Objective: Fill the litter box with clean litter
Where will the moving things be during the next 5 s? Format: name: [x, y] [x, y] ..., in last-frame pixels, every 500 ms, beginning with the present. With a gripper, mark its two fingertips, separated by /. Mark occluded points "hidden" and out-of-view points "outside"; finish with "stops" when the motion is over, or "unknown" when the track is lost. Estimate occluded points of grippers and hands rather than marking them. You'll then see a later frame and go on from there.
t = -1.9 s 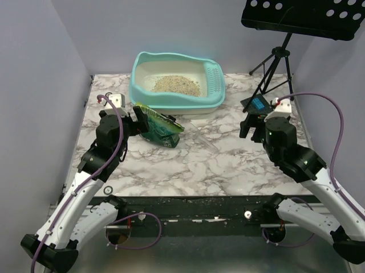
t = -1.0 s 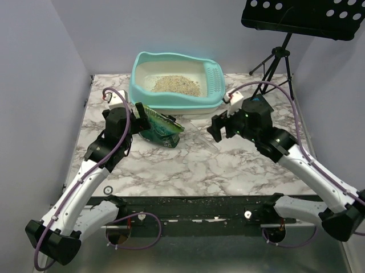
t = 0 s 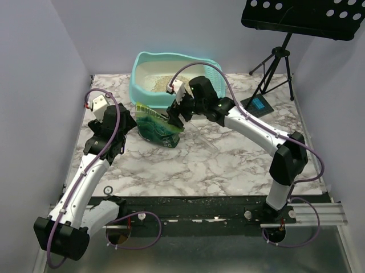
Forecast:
green litter bag: [160, 126] [160, 126] [160, 126] [160, 126] [160, 126] [160, 126] [160, 126] [160, 126] [163, 127] [167, 135] [168, 141]
black bag clip: [171, 119] [171, 120] [183, 114] [232, 127] [250, 152] stops
robot's left gripper: [109, 130]/[127, 119] [108, 130]/[126, 119] [110, 130]/[128, 119] [114, 127]/[132, 118] [116, 126]/[135, 117] [117, 123]/[137, 116] [127, 111]/[147, 109] [133, 99]/[151, 101] [145, 101]/[151, 103] [150, 112]/[150, 112] [152, 128]/[152, 128]
robot's right gripper: [168, 123]/[175, 108] [169, 120]/[169, 120] [182, 112]/[182, 112] [234, 124]/[234, 124] [255, 150]/[255, 150] [249, 144]/[260, 150] [232, 133]/[244, 136] [228, 136]/[239, 138] [226, 138]/[237, 139] [222, 140]/[233, 140] [204, 135]/[213, 131]

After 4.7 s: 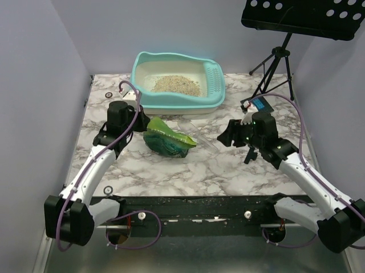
green litter bag: [169, 139] [168, 142] [168, 144] [168, 143] [168, 143] [168, 143] [169, 143] [171, 145] [172, 148] stops
robot's left gripper: [150, 119]/[150, 119] [154, 129]/[154, 129] [148, 124]/[148, 124] [141, 122]/[147, 123] [136, 120]/[150, 124] [135, 121]/[150, 124] [133, 120]/[148, 124] [142, 109]/[157, 118] [162, 125]/[171, 143] stops
robot's right gripper: [218, 138]/[228, 136] [198, 131]/[206, 126] [186, 124]/[193, 115] [174, 118]/[177, 108] [167, 122]/[171, 117] [166, 129]/[167, 126] [169, 133]/[169, 133] [169, 138]/[169, 138] [172, 139]/[172, 139] [175, 146]/[175, 146] [176, 148]/[176, 148]

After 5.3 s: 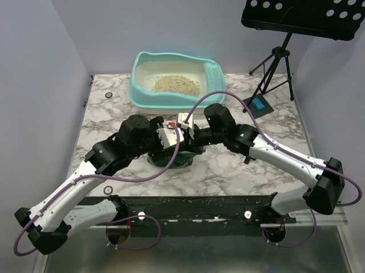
robot's left gripper: [163, 128]/[170, 147] [171, 140]/[171, 140] [160, 139]/[160, 139] [155, 136]/[155, 136] [158, 134]/[158, 134] [160, 133]/[160, 133] [159, 136]/[159, 136] [159, 137]/[159, 137] [161, 143]/[161, 143] stops
robot's right gripper: [177, 150]/[177, 150] [179, 148]/[179, 148] [186, 141]/[189, 131] [185, 136]/[186, 134] [184, 138]/[186, 130] [183, 142]/[184, 134] [180, 144]/[180, 144] [177, 133]/[177, 133] [177, 133]/[177, 133] [194, 121]/[203, 116] [192, 130]/[192, 130]

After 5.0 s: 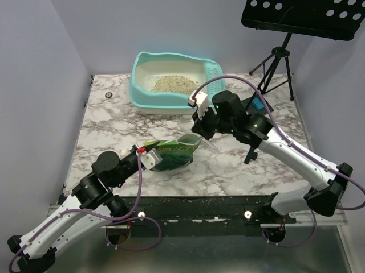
green litter bag: [173, 153] [172, 154] [171, 154] [168, 153] [162, 150] stops
clear plastic scoop: [197, 135] [197, 135] [197, 135] [197, 135] [197, 135] [197, 135] [197, 135] [197, 135] [197, 135] [199, 134] [203, 130]
robot's left gripper: [161, 143]/[161, 143] [163, 142]/[163, 142] [165, 141]/[165, 141] [162, 130]/[162, 130] [156, 129]/[156, 129] [151, 126]/[154, 129] [142, 116]/[154, 126] [139, 110]/[151, 116] [140, 113]/[152, 119] stops
robot's right gripper: [192, 130]/[192, 130] [187, 138]/[187, 138] [178, 153]/[178, 147] [172, 153]/[173, 142] [164, 153]/[166, 142] [173, 139]/[179, 124] [204, 129]/[218, 120] [202, 144]/[214, 135] [201, 148]/[212, 142] [207, 148]/[210, 146] [215, 150]/[219, 147]

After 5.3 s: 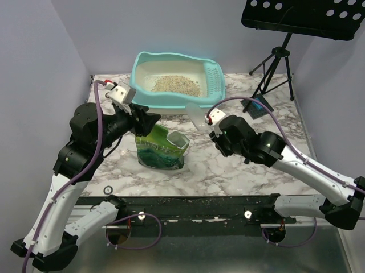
clear plastic scoop: [202, 123] [201, 128] [195, 131] [189, 134] [185, 134] [182, 128] [183, 131] [188, 135] [191, 133] [194, 130] [197, 128]
robot's left gripper: [149, 108]/[160, 114] [164, 107]/[173, 113] [166, 114]/[174, 119] [168, 117]/[174, 121] [171, 120]/[171, 120] [162, 122]/[162, 122] [160, 129]/[160, 129] [164, 129]/[164, 129] [168, 129]/[168, 129] [170, 125]/[170, 125] [172, 123]/[172, 123]
robot's right gripper: [218, 144]/[222, 141] [224, 142]/[227, 138] [220, 140]/[223, 135] [210, 142]/[213, 137] [210, 141]/[213, 136] [207, 126]/[221, 114] [189, 124]/[200, 109] [202, 115]/[207, 107] [217, 125]/[216, 116] [217, 129]/[215, 121] [216, 128]/[215, 123]

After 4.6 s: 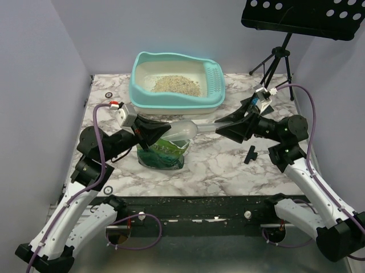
green litter bag: [162, 147] [162, 147] [162, 147] [162, 147] [162, 148] [162, 149] [163, 151] [167, 153] [173, 155] [180, 157] [177, 158]
clear plastic scoop: [194, 129] [197, 127] [200, 126] [203, 129] [208, 141] [207, 146] [206, 143] [203, 137] [195, 143] [187, 148] hidden
robot's left gripper: [171, 124]/[171, 124] [172, 123]/[172, 123] [166, 117]/[173, 127] [148, 102]/[161, 116] [154, 115]/[163, 131] [151, 115]/[160, 130] [156, 135]/[156, 135] [162, 140]/[162, 140] [165, 139]/[165, 139] [172, 144]/[172, 144] [174, 142]/[174, 142]
robot's right gripper: [217, 129]/[215, 122] [216, 128]/[215, 125] [218, 126]/[218, 124] [226, 129]/[226, 127] [231, 143]/[232, 140] [229, 148]/[230, 145] [226, 143]/[227, 141] [224, 136]/[226, 134] [211, 138]/[213, 137] [203, 137]/[206, 136] [195, 144]/[198, 144]

